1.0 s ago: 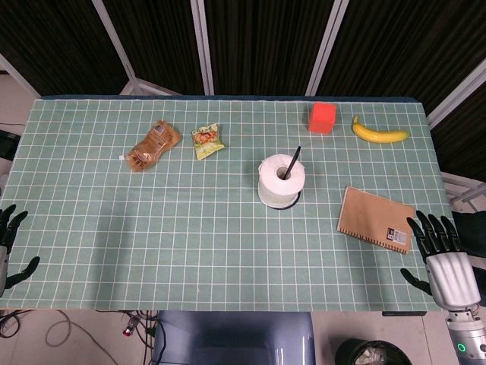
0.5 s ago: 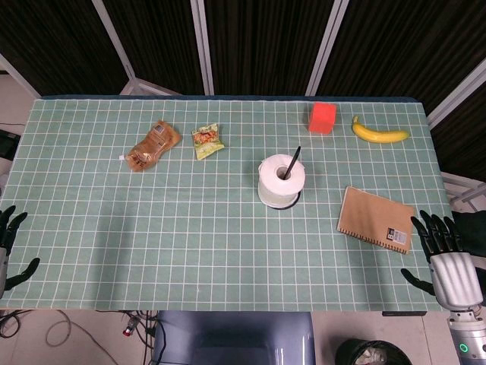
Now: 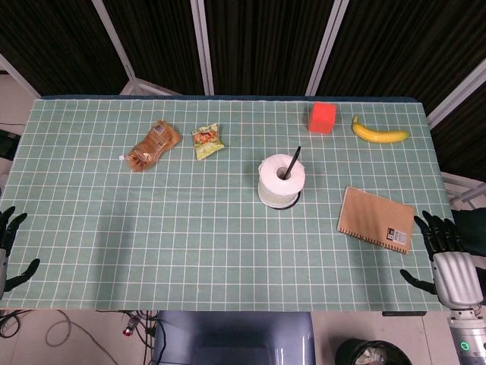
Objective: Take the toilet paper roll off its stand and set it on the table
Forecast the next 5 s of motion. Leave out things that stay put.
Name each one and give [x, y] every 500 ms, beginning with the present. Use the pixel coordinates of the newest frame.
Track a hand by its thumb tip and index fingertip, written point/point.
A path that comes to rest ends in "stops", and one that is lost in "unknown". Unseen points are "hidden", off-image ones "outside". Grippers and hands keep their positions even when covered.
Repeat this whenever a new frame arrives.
white toilet paper roll: [281, 181] [281, 181] [281, 181] [281, 181] [281, 181] [279, 181] [277, 180] [276, 177] [282, 155] [318, 114] [369, 113]
black wire roll stand: [283, 183] [283, 183] [283, 183] [283, 183] [283, 183] [281, 183] [278, 182] [274, 182] [272, 179] stops
left robot hand: [38, 260]/[26, 214] [37, 260]/[25, 214] [37, 260]/[25, 214] [36, 259]/[24, 214] [31, 259]/[17, 214] stops
right robot hand: [401, 271]/[415, 217] [360, 249]/[377, 195] [319, 218]/[336, 175] [292, 211]/[307, 168] [279, 205]/[302, 167] [273, 201]/[297, 169] [271, 197]/[294, 167] [270, 194]/[293, 162] [276, 177]/[301, 138] [308, 143]/[341, 99] [356, 143]/[395, 106]

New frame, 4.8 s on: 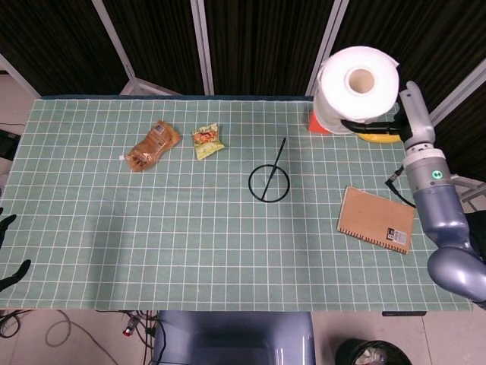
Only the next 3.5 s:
white toilet paper roll: [355, 90] [389, 148] [334, 199] [285, 239] [267, 234] [259, 237] [266, 237] [269, 238]
right robot hand: [342, 122]/[382, 82] [377, 174]/[415, 141] [328, 224]/[355, 185] [284, 262]/[302, 219] [266, 256]/[282, 213] [259, 259]/[272, 212] [280, 250]/[289, 199] [368, 253]/[382, 193]

